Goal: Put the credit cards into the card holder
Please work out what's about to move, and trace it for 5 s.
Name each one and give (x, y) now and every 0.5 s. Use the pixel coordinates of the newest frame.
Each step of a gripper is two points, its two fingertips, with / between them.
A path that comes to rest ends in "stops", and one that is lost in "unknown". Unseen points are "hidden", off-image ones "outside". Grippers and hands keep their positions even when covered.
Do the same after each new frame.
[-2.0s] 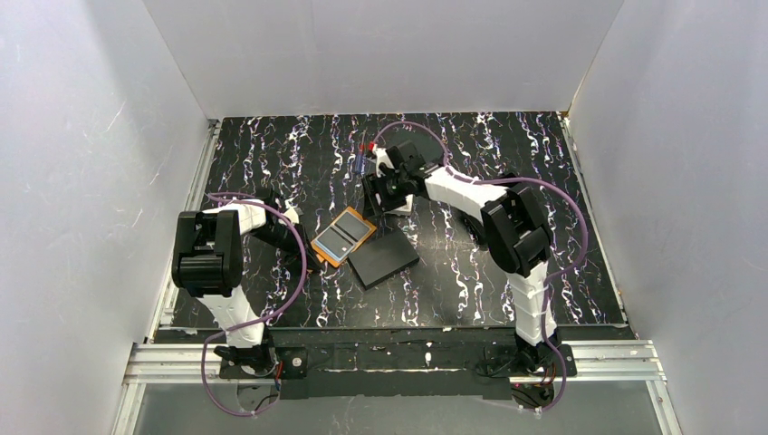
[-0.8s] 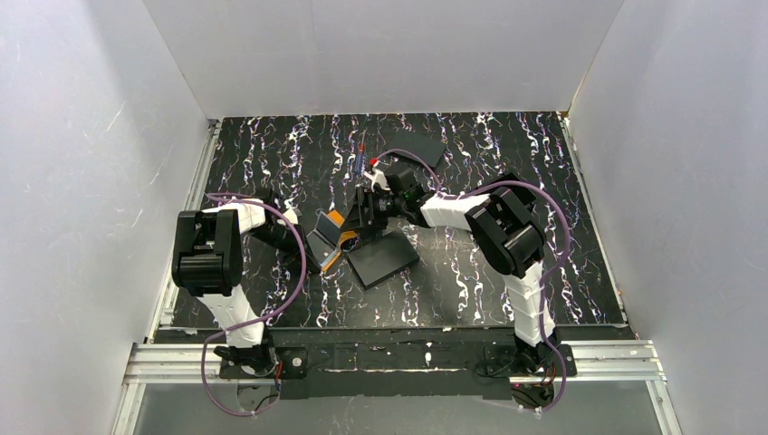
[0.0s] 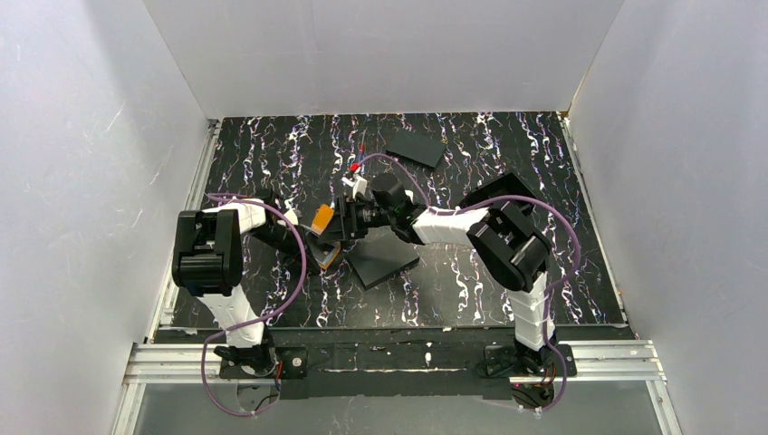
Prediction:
orange card holder: (324, 238) (327, 238) (329, 237) (327, 237) (325, 237) (323, 236) (321, 236) (315, 240) (300, 250) stops
robot's left gripper: (318, 270)/(320, 269) (319, 270)/(321, 269) (319, 270)/(321, 268) (319, 269)/(321, 267) (319, 269)/(321, 267) (319, 269)/(321, 267) (319, 268)/(322, 267) (311, 258)/(319, 253) (300, 235)/(308, 229) (301, 224)/(306, 219) (278, 242)/(282, 236)
robot's right gripper: (318, 241)/(328, 239) (329, 231)/(341, 231) (343, 226)/(357, 233) (334, 220)/(348, 227) (336, 225)/(353, 232) (329, 224)/(342, 233) (327, 229)/(332, 230) (327, 238)/(333, 235) (318, 253)/(322, 242) (329, 266)/(332, 253) (306, 246)/(314, 238)

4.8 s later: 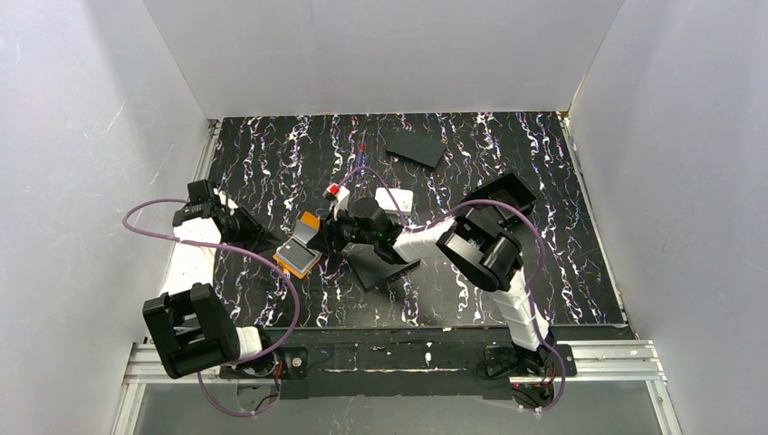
orange card holder: (301, 245) (304, 245) (305, 245) (306, 244) (318, 237) (326, 246) (326, 257) (329, 255) (326, 254) (321, 263) (314, 276)
robot's left gripper: (275, 244)/(280, 238) (284, 250)/(286, 246) (288, 260)/(290, 257) (293, 261)/(294, 259) (291, 261)/(297, 250) (303, 247)/(308, 236) (310, 224)/(314, 216) (310, 218)/(314, 210) (328, 224)/(331, 219) (326, 249)/(330, 246) (323, 265)/(326, 263)
robot's right gripper: (307, 245)/(313, 238) (316, 240)/(330, 237) (327, 239)/(341, 239) (324, 234)/(328, 235) (339, 225)/(339, 225) (346, 232)/(346, 232) (342, 250)/(342, 250) (344, 233)/(344, 233) (339, 251)/(339, 251) (335, 259)/(335, 258) (346, 287)/(351, 263)

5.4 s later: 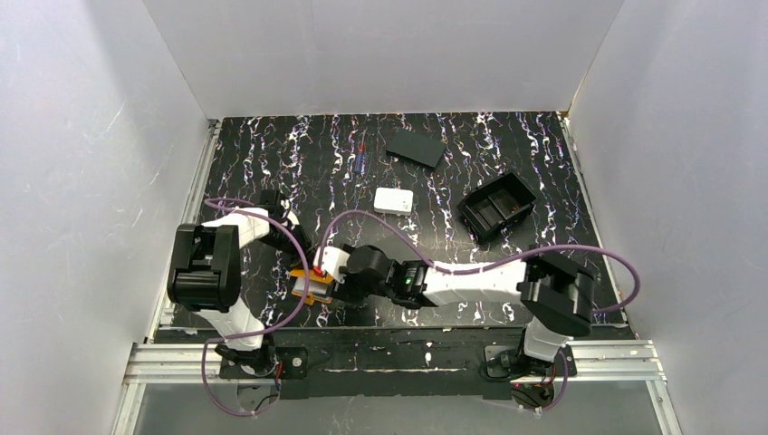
robot's left gripper: (323, 268)/(326, 266) (322, 270)/(325, 267) (316, 264)/(322, 258) (311, 266)/(317, 259) (310, 268)/(316, 261) (311, 273)/(317, 266) (307, 267)/(314, 257) (307, 263)/(314, 252) (309, 267)/(316, 257) stops
robot's right gripper: (341, 287)/(349, 263) (324, 281)/(327, 278) (321, 295)/(322, 294) (324, 295)/(328, 288) (320, 312)/(330, 293) (317, 304)/(327, 296) (317, 314)/(328, 304) (314, 312)/(327, 301) (315, 296)/(330, 288) (312, 293)/(326, 284) (316, 286)/(324, 279)

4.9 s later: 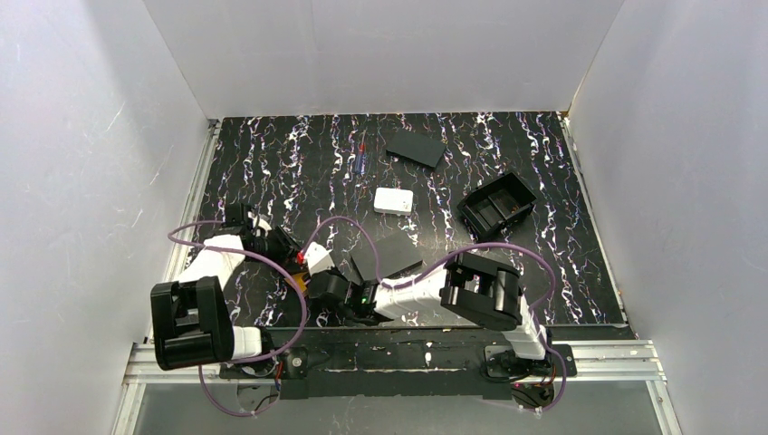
orange card holder: (304, 281) (304, 282) (308, 282) (313, 282) (318, 282) stops
robot's left gripper: (307, 268)/(314, 258) (295, 278)/(303, 264) (305, 301)/(309, 281) (307, 293)/(309, 283) (308, 283)/(309, 279) (307, 281)/(308, 277) (304, 283)/(306, 276) (293, 268)/(297, 258) (317, 282)/(317, 281) stops
robot's right gripper: (317, 285)/(324, 279) (321, 286)/(325, 282) (325, 286)/(327, 284) (330, 291)/(332, 290) (328, 296)/(328, 295) (327, 295)/(327, 295) (325, 298)/(325, 298) (324, 299)/(324, 299) (325, 297)/(325, 297) (329, 297)/(329, 297) (320, 300)/(335, 282)

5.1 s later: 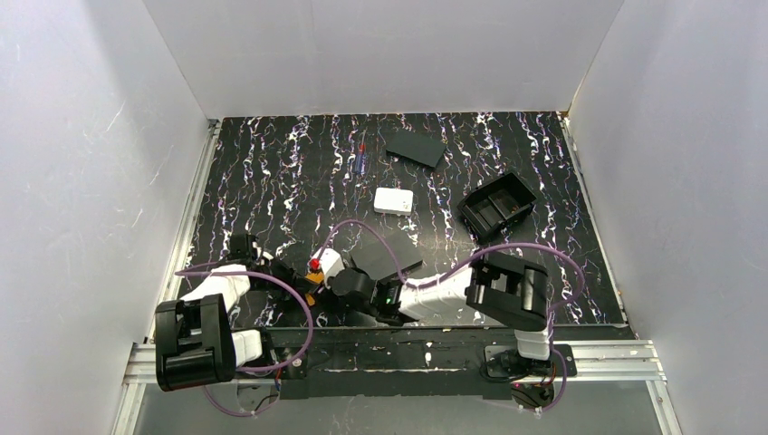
robot's right gripper: (317, 301)/(331, 284) (325, 272)/(330, 262) (327, 293)/(329, 287) (326, 294)/(327, 292) (324, 291)/(324, 291) (333, 285)/(333, 285) (329, 280)/(329, 280) stops

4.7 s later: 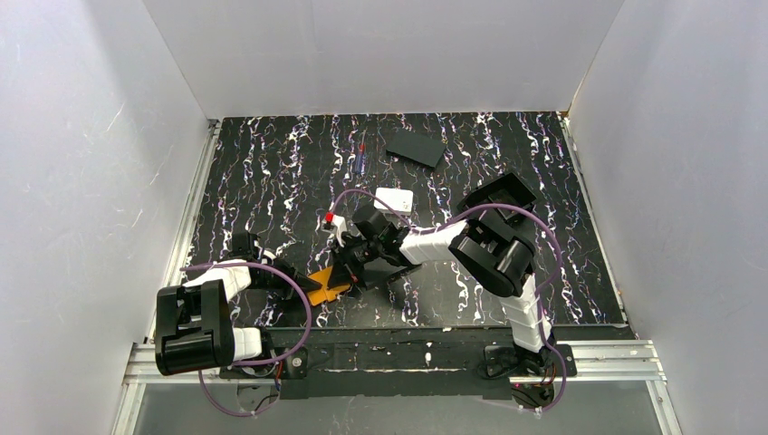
robot's left gripper: (320, 286)/(320, 285) (320, 286)/(320, 285) (320, 286)/(320, 285) (319, 286)/(320, 285) (320, 286)/(320, 285) (320, 284)/(320, 283) (317, 282)/(318, 278) (315, 282)/(318, 274) (311, 274)/(316, 263) stops

